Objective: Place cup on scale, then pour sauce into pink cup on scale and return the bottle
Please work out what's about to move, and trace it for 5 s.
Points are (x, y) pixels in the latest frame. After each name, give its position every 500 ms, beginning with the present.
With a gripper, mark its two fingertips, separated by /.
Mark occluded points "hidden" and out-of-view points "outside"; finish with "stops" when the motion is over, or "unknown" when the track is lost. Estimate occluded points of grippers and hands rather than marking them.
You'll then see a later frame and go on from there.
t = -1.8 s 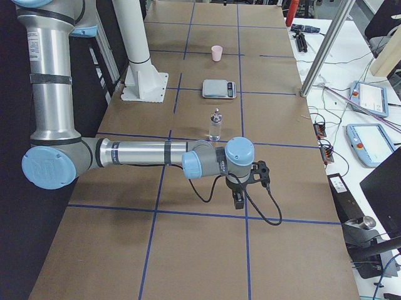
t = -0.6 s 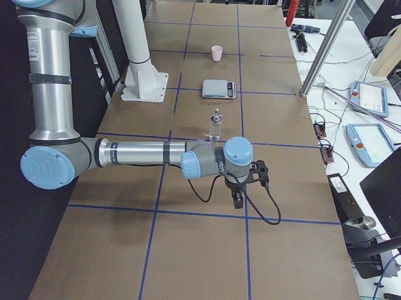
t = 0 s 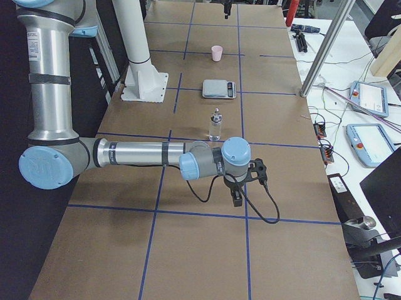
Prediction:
pink cup: (217, 53) (217, 53) (217, 53) (217, 53) (217, 56) (218, 64) (219, 71) (219, 76) (218, 79) stops
robot's left gripper: (227, 19)/(225, 22) (223, 38)/(223, 41) (220, 45)/(219, 49) (217, 48)/(216, 52) (217, 52)/(217, 52) (219, 53)/(219, 53) (219, 67)/(219, 67) (216, 77)/(216, 77) (216, 78)/(216, 79) (214, 71)/(215, 75) (215, 67)/(217, 70)
robot's right gripper: (232, 180)/(236, 201) (229, 176)/(234, 197) (227, 177)/(232, 197) (227, 178)/(231, 198) (227, 177)/(231, 197) (226, 174)/(230, 194) (226, 166)/(230, 186) (225, 161)/(231, 180) (224, 161)/(230, 180) (223, 158)/(229, 177) (216, 146)/(222, 163)

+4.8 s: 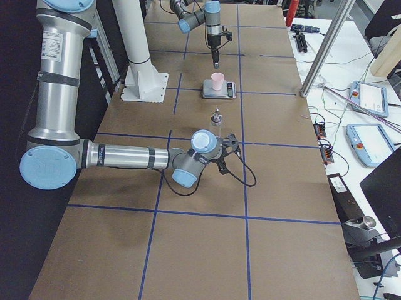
robot's left gripper: (214, 67)/(216, 70) (218, 65)/(220, 68) (227, 59)/(229, 63) (232, 55)/(233, 58) (233, 46)/(234, 51) (232, 45)/(232, 51) (232, 45)/(232, 50) (232, 44)/(232, 49) stops
robot's right gripper: (219, 151)/(226, 169) (205, 133)/(211, 148) (200, 121)/(204, 135) (204, 119)/(205, 133) (206, 120)/(206, 134) (211, 124)/(211, 138) (216, 126)/(215, 139) (218, 126)/(218, 139) (219, 124)/(219, 137) (220, 122)/(220, 134) (221, 122)/(222, 130)

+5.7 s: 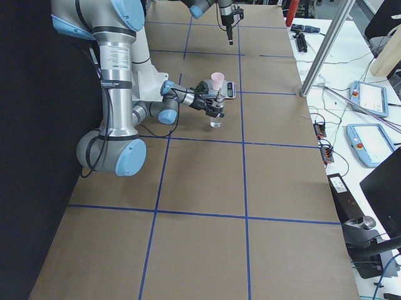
clear glass sauce bottle: (217, 111) (221, 93) (221, 90) (222, 88) (222, 89) (222, 89) (223, 88) (223, 87) stops
robot's right gripper: (222, 109)/(224, 115) (225, 95)/(227, 98) (225, 97)/(228, 96) (226, 93)/(229, 89) (225, 93)/(228, 88) (226, 94)/(230, 87) (226, 93)/(230, 85) (226, 92)/(230, 84) (226, 92)/(230, 82) stops

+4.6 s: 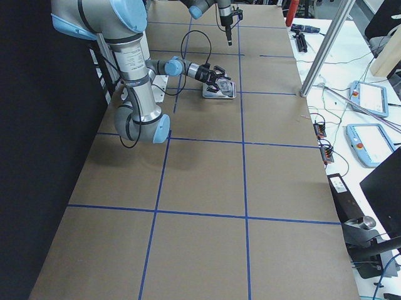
clear glass sauce bottle: (224, 86) (224, 85) (225, 84) (225, 84) (226, 84) (224, 85) (221, 85) (218, 86) (216, 99) (214, 111) (212, 121)
robot's right gripper: (227, 91)/(231, 81) (228, 90)/(231, 80) (228, 90)/(232, 80) (229, 89)/(232, 78) (229, 88)/(233, 78) (228, 89)/(232, 79) (226, 91)/(229, 84) (223, 90)/(225, 89) (223, 96)/(223, 98) (221, 110)/(219, 116) (218, 124)/(216, 133)

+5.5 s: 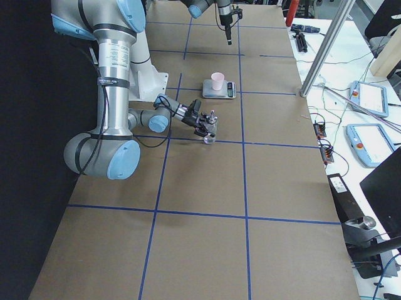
robot's right gripper: (217, 128)/(215, 136) (217, 126)/(215, 134) (217, 126)/(215, 135) (216, 126)/(214, 134) (215, 123)/(212, 135) (214, 120)/(211, 132) (207, 121)/(204, 133) (198, 124)/(196, 136) (191, 134)/(190, 147) (188, 146)/(188, 159) (195, 159)/(196, 174)

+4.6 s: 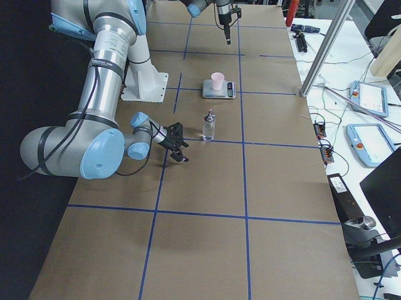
robot's left gripper: (228, 41)/(228, 46) (228, 41)/(228, 46) (233, 37)/(231, 43) (244, 19)/(240, 25) outside/(240, 5) outside/(235, 5) (237, 2)/(234, 7) (230, 5)/(228, 9) (227, 6)/(226, 10) stops
robot's right gripper: (188, 147)/(188, 161) (196, 161)/(198, 176) (215, 171)/(218, 189) (233, 172)/(240, 191) (231, 170)/(235, 191) (232, 169)/(237, 190) (233, 171)/(239, 191) (223, 182)/(227, 203) stops

